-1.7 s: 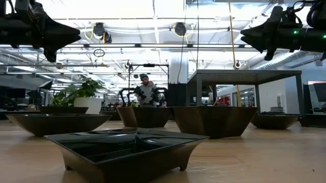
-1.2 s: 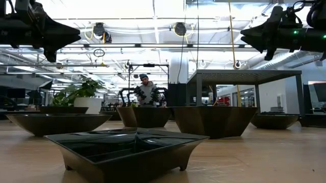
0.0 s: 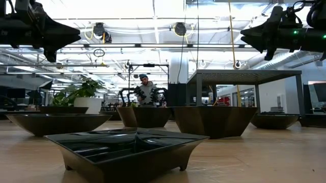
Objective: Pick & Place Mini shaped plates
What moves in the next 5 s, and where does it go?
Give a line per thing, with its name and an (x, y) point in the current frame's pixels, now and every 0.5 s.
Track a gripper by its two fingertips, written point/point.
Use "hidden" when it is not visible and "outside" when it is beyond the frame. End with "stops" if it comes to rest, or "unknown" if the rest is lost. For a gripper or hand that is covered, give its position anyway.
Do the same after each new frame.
robot's right gripper: (240, 41)/(241, 46) (240, 41)/(241, 46) (240, 41)/(241, 46) (240, 41)/(241, 46) (240, 41)/(241, 46) (241, 39)/(241, 45) (241, 39)/(241, 45) (243, 34)/(242, 41) (241, 11)/(239, 18) (255, 52)/(254, 57) (289, 65)/(281, 71)

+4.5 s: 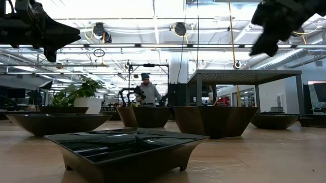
black square mini plate: (315, 120) (315, 120) (315, 120) (315, 120) (308, 120) (303, 120) (303, 120) (290, 99) (259, 56) (238, 47) (257, 70)
robot's right gripper: (255, 52)/(254, 57) (289, 65)/(281, 71) (303, 79)/(300, 86) (319, 118)/(321, 119) (298, 121)/(299, 120) (291, 119)/(292, 117) (299, 127)/(300, 126) (294, 104)/(294, 104) (249, 40)/(249, 40) (241, 50)/(241, 50) (254, 71)/(254, 71)

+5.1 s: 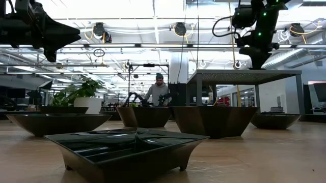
black round mini plate: (275, 121) (275, 121) (275, 121) (275, 121) (275, 121) (275, 121) (275, 121) (274, 121) (264, 119) (252, 98) (218, 15)
robot's right gripper: (255, 71)/(255, 71) (250, 71)/(252, 70) (243, 54)/(246, 55) outside/(236, 4) (294, 60)/(283, 68) (304, 97)/(289, 97) (308, 101)/(289, 101) (299, 121)/(276, 116) (282, 125)/(274, 122) (259, 83)/(259, 83) (220, 19)/(220, 19)

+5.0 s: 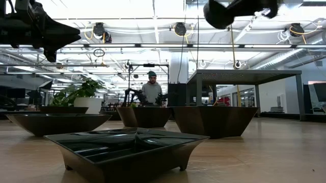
black round mini plate: (218, 15) (234, 66) (232, 70) (233, 71) (234, 71) (234, 71) (234, 71) (234, 71) hidden hidden hidden
black faceted mini bowl: (214, 121) (214, 121) (214, 121) (214, 121) (214, 121) (214, 121) (214, 121) (212, 121) (204, 120) (196, 119) (195, 119)
robot's right gripper: (220, 19)/(220, 19) (231, 67)/(231, 67) (230, 72)/(230, 72) (229, 54)/(232, 53) (255, 16)/(250, 26) (272, 43)/(259, 53) (243, 52)/(227, 59) (260, 86)/(236, 92) (242, 109)/(223, 107) (218, 104)/(207, 102) (217, 112)/(212, 111)

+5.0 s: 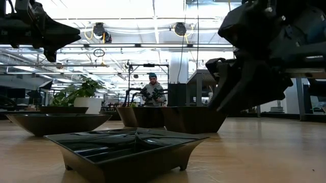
black faceted mini bowl: (195, 119) (193, 107) (198, 62) (203, 17) (209, 56) (208, 64) (207, 67) stops
robot's right gripper: (217, 112)/(212, 111) (216, 105)/(216, 105) (201, 5)/(201, 5) (206, 17)/(206, 17) (213, 57)/(213, 57) (213, 64)/(213, 64) (211, 63)/(212, 62) (219, 19)/(218, 23) outside outside outside

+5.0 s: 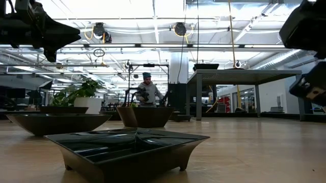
black faceted mini bowl: hidden hidden hidden (253, 18) (203, 9) (202, 31) (204, 46) (207, 53) (207, 55) stops
robot's right gripper: outside outside outside (214, 20)/(214, 20) (193, 5)/(193, 5) (206, 42)/(206, 42) (211, 45)/(211, 45) (214, 56)/(214, 56) (212, 55)/(212, 55) (213, 57)/(213, 57) (213, 58)/(213, 58)

